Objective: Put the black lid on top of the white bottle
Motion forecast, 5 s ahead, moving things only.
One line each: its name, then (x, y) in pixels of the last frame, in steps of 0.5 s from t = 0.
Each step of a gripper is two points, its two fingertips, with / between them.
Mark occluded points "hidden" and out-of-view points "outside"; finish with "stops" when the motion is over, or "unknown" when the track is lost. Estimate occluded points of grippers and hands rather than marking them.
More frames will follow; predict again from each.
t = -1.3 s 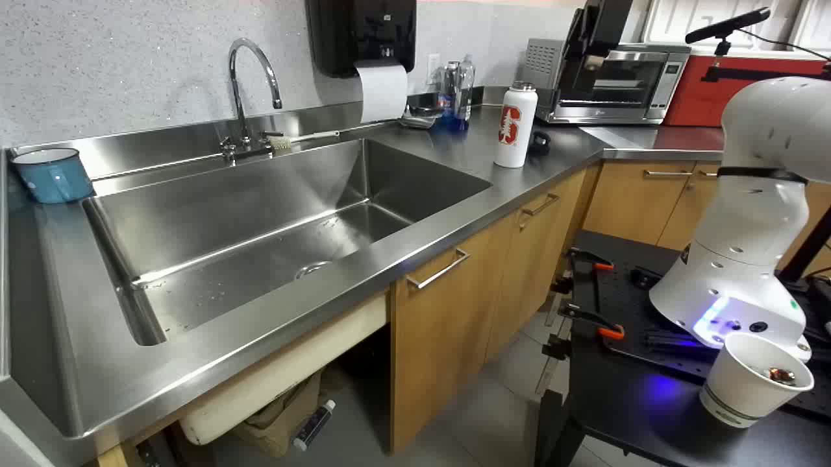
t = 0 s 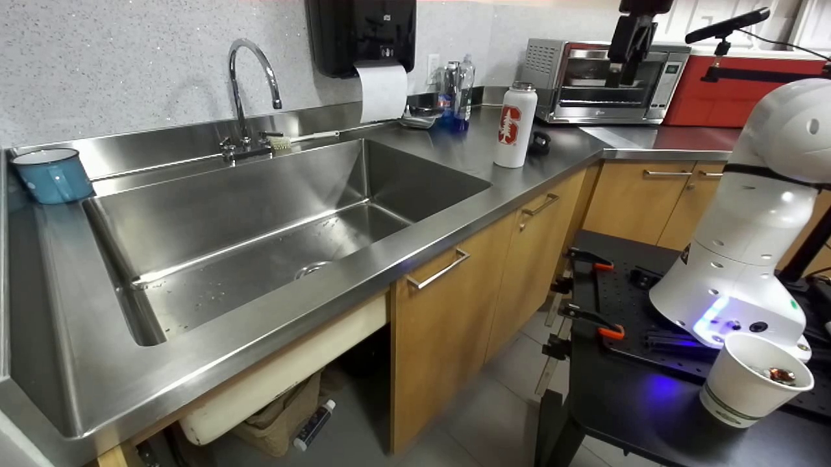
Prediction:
gripper: (623, 85)/(610, 87) (635, 99)/(610, 99) (635, 99)/(609, 99) (639, 89)/(610, 92) (617, 94)/(589, 93) (586, 104)/(561, 103) (582, 106)/(557, 105) (565, 116)/(541, 117) (560, 125)/(536, 127) (555, 129)/(534, 131) (547, 134)/(540, 134)

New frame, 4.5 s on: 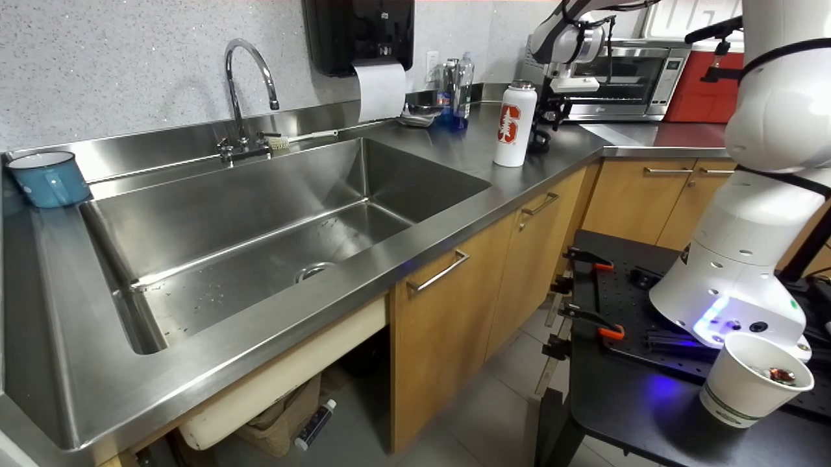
black bottle lid: (539, 143) (540, 143) (546, 127) (555, 77) (549, 62) (540, 57) (528, 57) (525, 70) stops
gripper: (555, 130)/(535, 131) (547, 134)/(540, 134) (550, 122)/(545, 122) (564, 66)/(558, 66) (564, 31)/(558, 30) (554, 27)/(548, 26) (530, 47)/(525, 47) (526, 60)/(521, 61) (527, 61)/(522, 61) (540, 54)/(522, 55) (564, 21)/(543, 20)

